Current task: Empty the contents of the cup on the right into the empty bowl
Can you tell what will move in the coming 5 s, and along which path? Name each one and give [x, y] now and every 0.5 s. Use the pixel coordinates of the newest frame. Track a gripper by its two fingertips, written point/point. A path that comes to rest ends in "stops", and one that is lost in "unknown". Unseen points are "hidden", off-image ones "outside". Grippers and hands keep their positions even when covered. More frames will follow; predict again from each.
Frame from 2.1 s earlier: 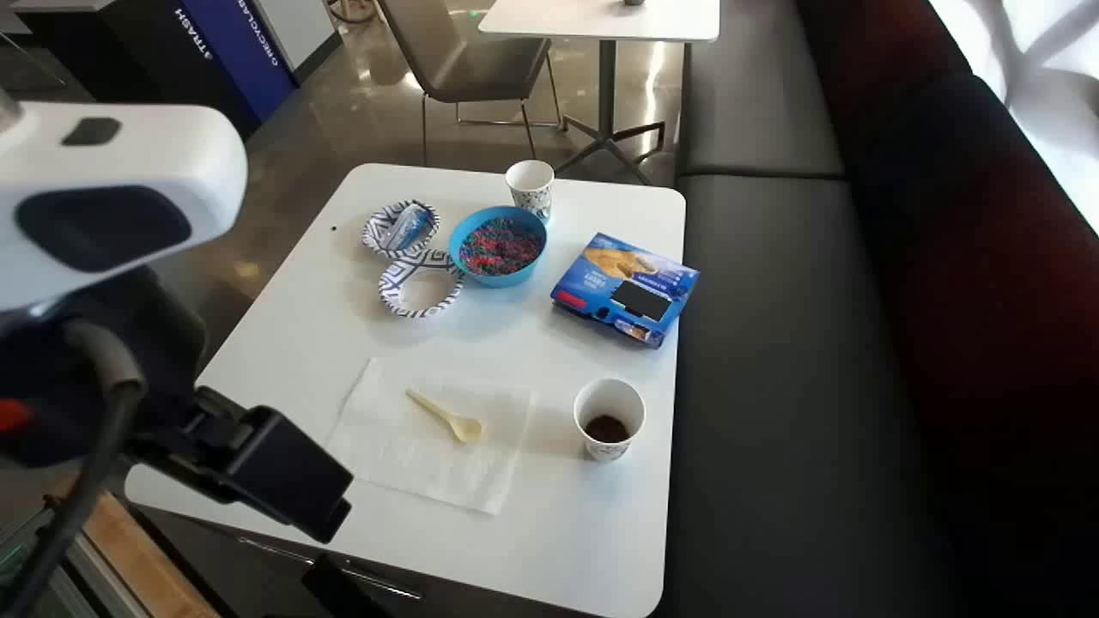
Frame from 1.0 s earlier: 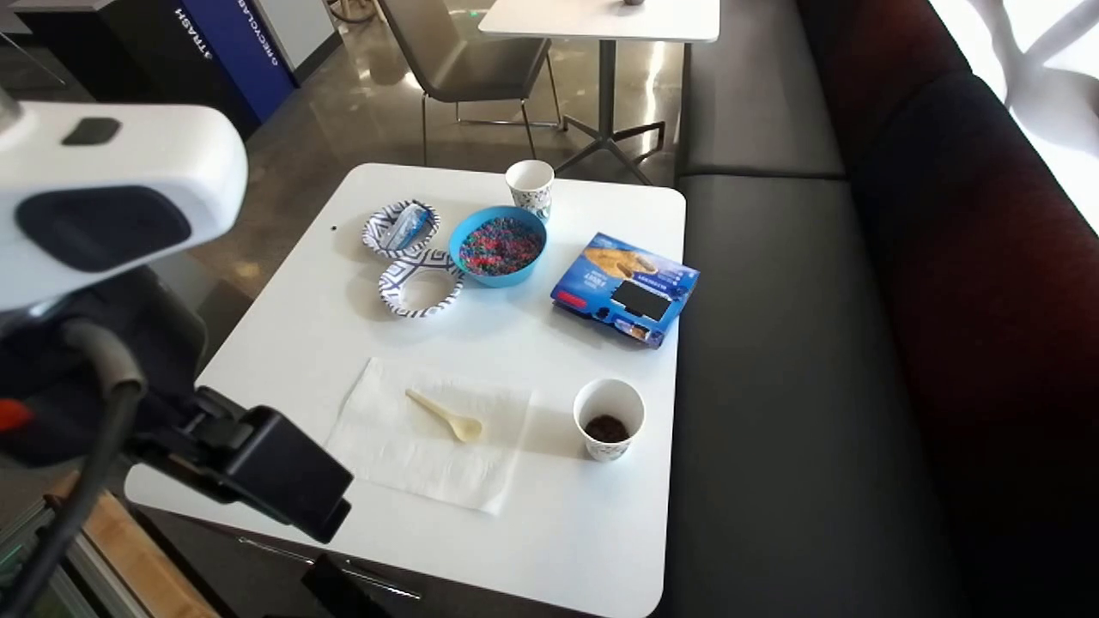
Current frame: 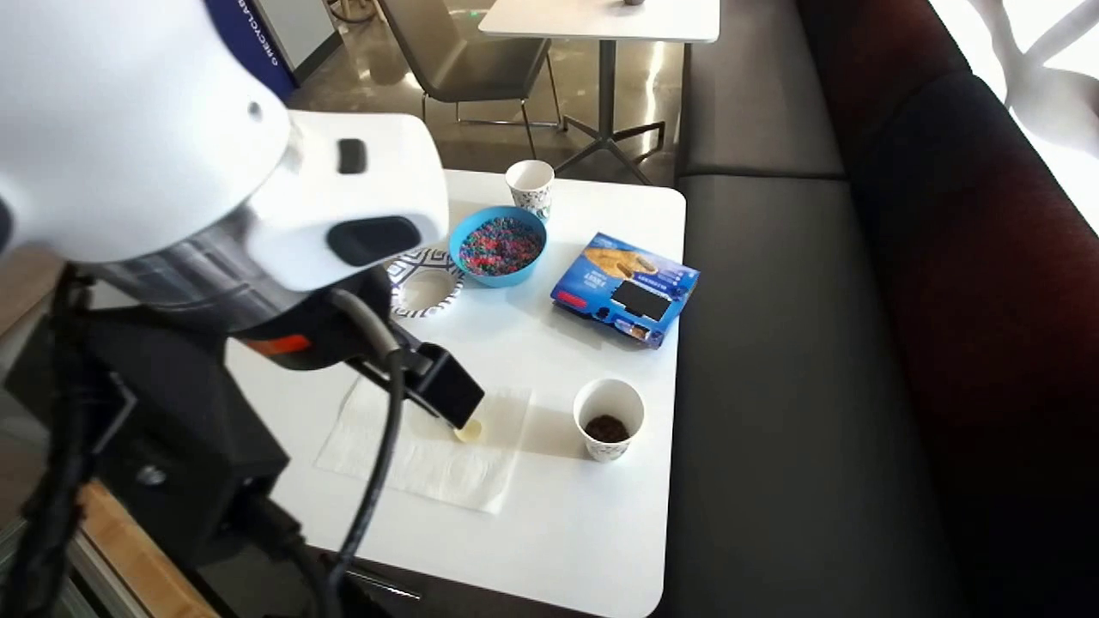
patterned white paper cup: [608, 419] [608, 419] [608, 419] [608, 419] [608, 419] [608, 419] [608, 419] [564, 405] [513, 390] [470, 376] [454, 363]
gripper: [456, 415]/[372, 368] [545, 397]/[476, 348] [586, 404]/[527, 359] [609, 427]/[554, 380] [601, 425]/[549, 383] [606, 420]/[555, 386] [592, 408]/[570, 397] [589, 411]/[587, 410] [528, 398]/[526, 397] [439, 363]/[437, 362] [427, 353]/[424, 352]

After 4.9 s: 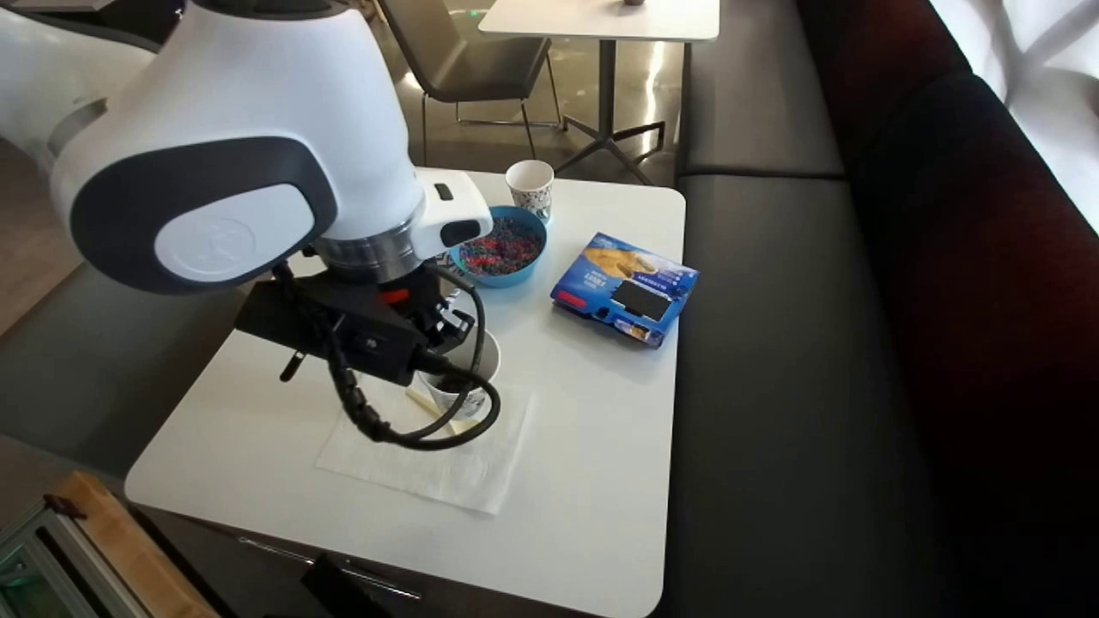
patterned white paper cup: [460, 371] [417, 310] [409, 276] [398, 252] [380, 240] [374, 239] stops
gripper: [431, 358]/[429, 358] [390, 300]/[388, 300] [378, 251]/[376, 251] [373, 239]/[371, 239] [368, 237]/[366, 236] [364, 243]/[362, 242] [366, 237]/[365, 236] [364, 230]/[362, 229] [365, 233]/[364, 232] [369, 228]/[368, 227] [374, 213]/[373, 211]

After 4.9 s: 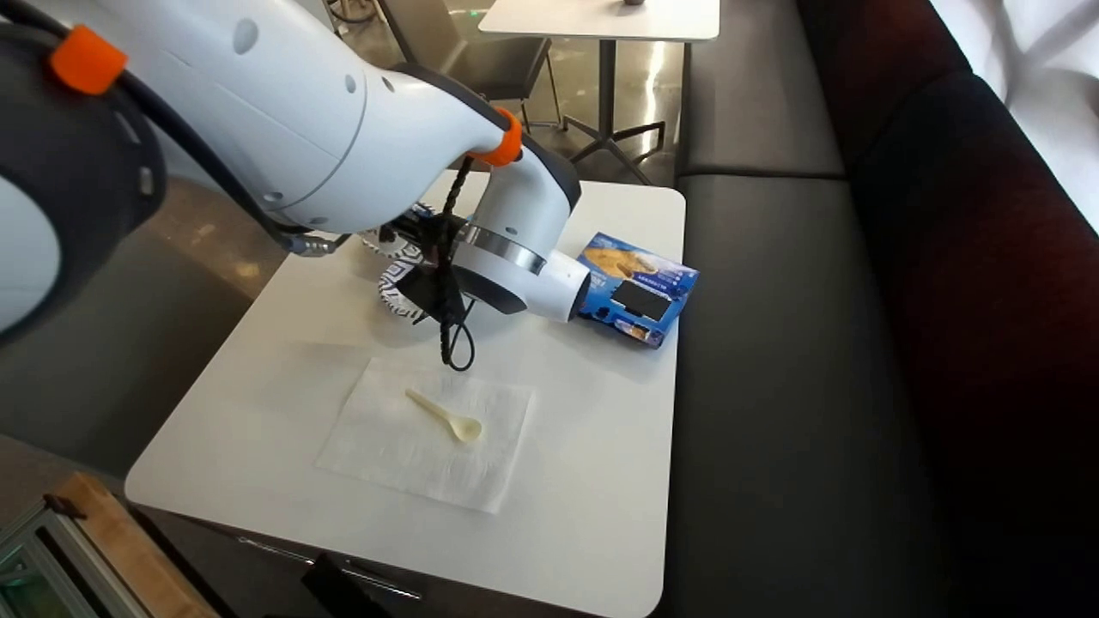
patterned white paper cup: [371, 230] [369, 233] [369, 235] [368, 234] [357, 223] [323, 199] [306, 196] [316, 205] [323, 206] [387, 208] [408, 200]
gripper: [371, 213]/[370, 212] [378, 217]/[377, 216] [373, 217]/[372, 216] [373, 200]/[373, 199] [372, 192]/[372, 190] [326, 173]/[325, 172] [297, 182]/[296, 180] [300, 183]/[298, 182] [304, 185]/[302, 183] [364, 194]/[362, 193] [387, 184]/[385, 185]

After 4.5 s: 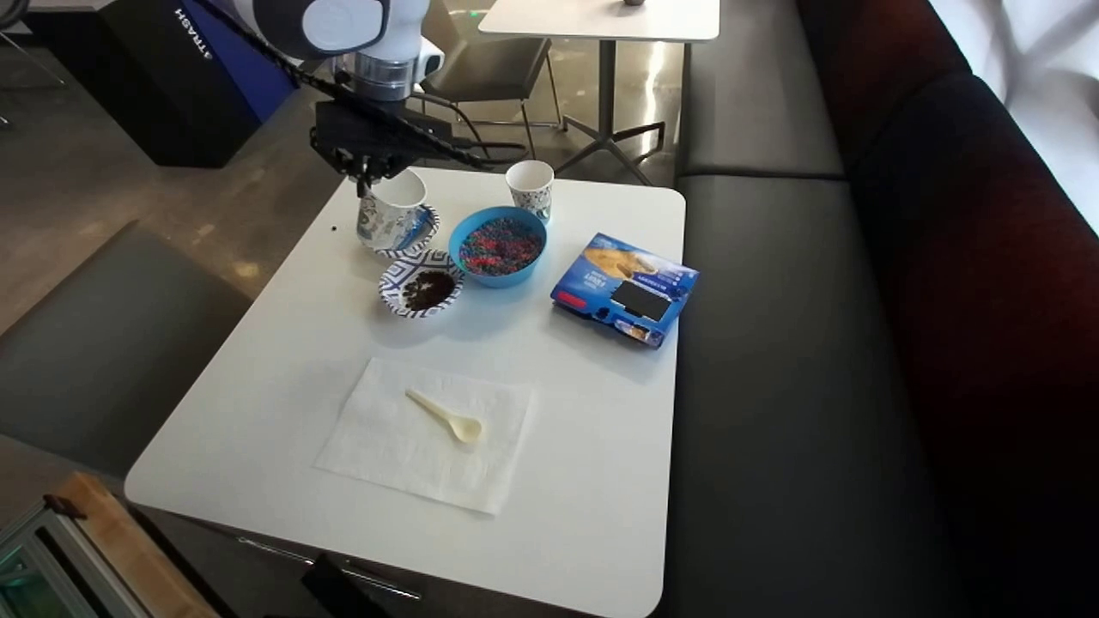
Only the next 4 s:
patterned white paper cup: [392, 208] [409, 199] [427, 190] [443, 182] [443, 189] [446, 190] [447, 194] stops
gripper: [366, 194]/[364, 194] [390, 183]/[388, 183] [420, 185]/[419, 186] [425, 189]/[424, 190] [426, 197]/[424, 198] [430, 196]/[429, 197] [433, 199]/[427, 204] [412, 172]/[375, 188] [418, 147]/[354, 158]

